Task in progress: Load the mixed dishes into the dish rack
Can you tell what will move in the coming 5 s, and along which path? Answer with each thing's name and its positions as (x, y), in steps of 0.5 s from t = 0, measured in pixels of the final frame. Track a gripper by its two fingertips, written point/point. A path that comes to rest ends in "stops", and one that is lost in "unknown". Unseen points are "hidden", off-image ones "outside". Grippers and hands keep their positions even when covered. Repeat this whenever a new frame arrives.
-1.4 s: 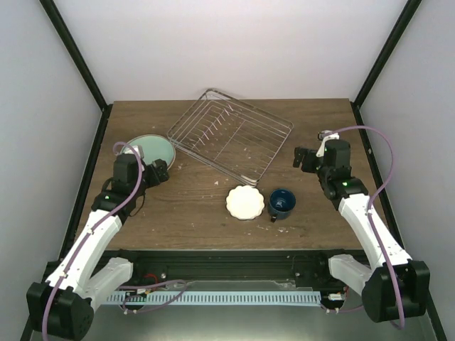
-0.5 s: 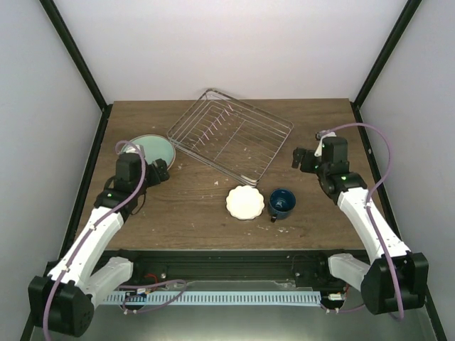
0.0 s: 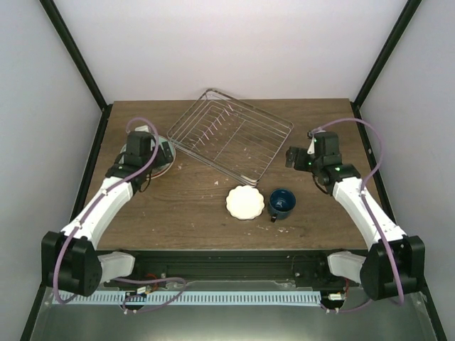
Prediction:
wire dish rack: (230, 136) (230, 136) (230, 136) (230, 136) (231, 137) (235, 139) (237, 141) stops
robot's left gripper: (142, 153)/(168, 147) (143, 125)/(168, 121) (153, 121)/(177, 119) (167, 129)/(189, 130) (172, 137)/(194, 138) (177, 147)/(199, 148) (186, 157)/(209, 158) (184, 156)/(207, 157) (173, 143)/(199, 144) (205, 182)/(231, 192) (215, 202)/(239, 211)
robot's right gripper: (286, 153)/(311, 157) (278, 158)/(302, 161) (276, 154)/(300, 157) (275, 152)/(299, 155) (278, 146)/(303, 147) (284, 141)/(310, 142) (291, 138)/(317, 140) (292, 137)/(317, 139) (292, 128)/(319, 130) (290, 144)/(316, 146) (292, 146)/(318, 148)

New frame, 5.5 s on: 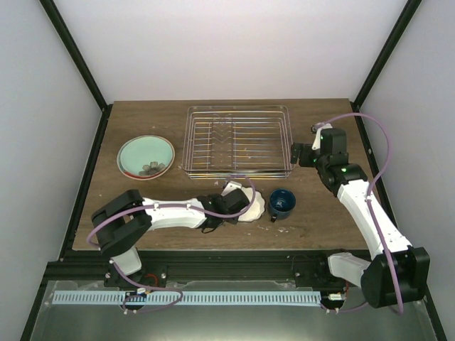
white scalloped bowl: (246, 205) (249, 212) (249, 215) (248, 215) (247, 215) (247, 215) (246, 215) (246, 215) (246, 214) (246, 212) (250, 195)
robot's left gripper: (226, 205)/(234, 208) (232, 206)/(234, 207) (230, 206)/(233, 207) (218, 204)/(231, 208) (201, 194)/(222, 200) (193, 194)/(215, 200) (190, 195)/(212, 201) (188, 196)/(210, 203) (188, 196)/(210, 203) (201, 194)/(221, 206) (223, 193)/(241, 212)
robot's right gripper: (291, 147)/(318, 149) (290, 150)/(316, 152) (289, 151)/(315, 152) (283, 158)/(306, 158) (263, 180)/(282, 176) (253, 199)/(268, 195) (249, 202)/(264, 196) (252, 207)/(264, 202) (256, 208)/(261, 206) (260, 205)/(261, 205) (263, 185)/(265, 185)

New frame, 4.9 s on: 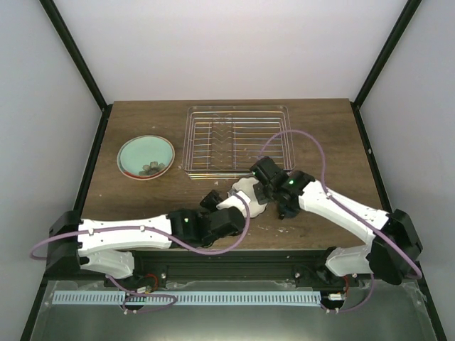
white scalloped bowl: (250, 198) (252, 171) (249, 171) (247, 170) (245, 169) (245, 169) (246, 174) (249, 179) (252, 176) (256, 171) (253, 172)
robot's left gripper: (222, 193)/(239, 211) (229, 194)/(245, 216) (235, 186)/(247, 205) (245, 186)/(254, 199) (243, 181)/(251, 194) (244, 185)/(249, 194) (244, 183)/(250, 193) (245, 184)/(250, 193) (246, 185)/(251, 195) (248, 188)/(252, 197) (250, 188)/(254, 197)
robot's right gripper: (263, 189)/(265, 188) (268, 163)/(270, 163) (263, 156)/(265, 156) (261, 160)/(263, 159) (261, 161)/(262, 160) (261, 161)/(263, 161) (262, 164)/(263, 163) (264, 171)/(266, 170) (267, 170)/(268, 170) (272, 164)/(273, 164) (269, 166)/(270, 165)

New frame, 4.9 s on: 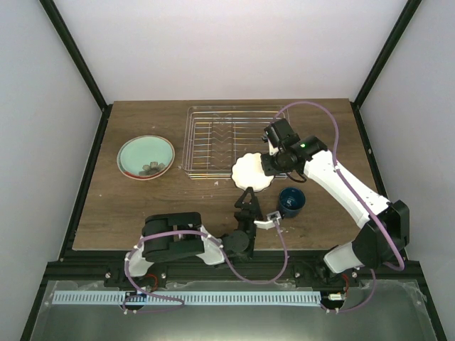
white scalloped bowl: (253, 172) (254, 173) (254, 172) (250, 175) (251, 179) (252, 180) (249, 179) (243, 173) (242, 167) (246, 152) (250, 148)
robot's left gripper: (250, 188)/(254, 197) (252, 191)/(254, 194) (252, 191)/(254, 194) (251, 189)/(254, 197) (250, 188)/(253, 196) (251, 190)/(253, 195) (249, 189)/(251, 194) (245, 183)/(248, 189) (242, 177)/(245, 182) (248, 161)/(253, 167) (254, 156)/(260, 163)
robot's right gripper: (269, 165)/(270, 165) (270, 165)/(272, 165) (270, 165)/(271, 164) (267, 167)/(268, 167) (267, 172)/(268, 172) (268, 173)/(269, 173) (265, 171)/(272, 169) (265, 165)/(276, 162) (265, 162)/(276, 160) (270, 157)/(283, 154) (280, 152)/(295, 150)

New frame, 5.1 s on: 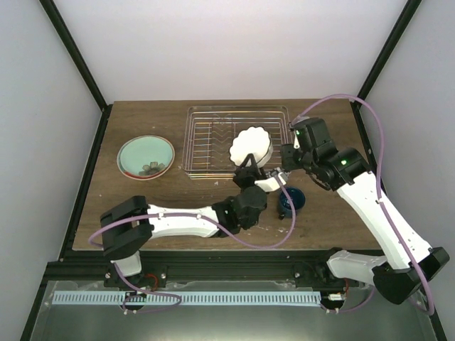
white scalloped bowl: (251, 148) (246, 148) (245, 143) (258, 137) (262, 130) (268, 151) (265, 156) stops
robot's left gripper: (251, 155)/(257, 162) (241, 156)/(249, 165) (241, 142)/(251, 149) (251, 136)/(260, 140) (254, 128)/(262, 129) (256, 126)/(265, 126) (256, 128)/(266, 127) (241, 129)/(255, 131) (242, 137)/(256, 141) (241, 145)/(255, 149) (245, 153)/(254, 156)
robot's right gripper: (282, 151)/(298, 149) (284, 151)/(300, 150) (290, 150)/(307, 148) (293, 148)/(310, 146) (293, 147)/(310, 146) (294, 146)/(312, 145) (296, 146)/(314, 145) (294, 148)/(311, 147) stops

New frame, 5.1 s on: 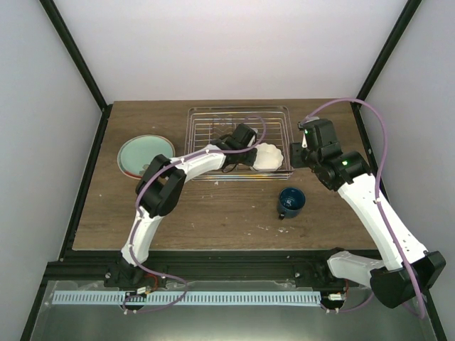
wire dish rack: (239, 143) (238, 145) (231, 147) (227, 146) stops
white scalloped bowl: (266, 157) (266, 158) (258, 159) (255, 151) (254, 155) (252, 160) (253, 163) (254, 163) (256, 162) stops
robot's left gripper: (245, 153)/(253, 155) (250, 154)/(251, 154) (239, 153)/(240, 154) (239, 146)/(241, 146) (237, 143)/(238, 143) (236, 154)/(237, 154) (241, 155)/(242, 156) (240, 155)/(242, 155) (243, 155)/(244, 155) (244, 153)/(245, 154) (236, 147)/(248, 150)
robot's right gripper: (292, 149)/(309, 147) (290, 150)/(306, 149) (282, 151)/(306, 150) (276, 150)/(298, 149) (268, 150)/(289, 150) (265, 151)/(282, 151) (263, 155)/(277, 156) (263, 157)/(273, 158) (262, 159)/(270, 159) stops

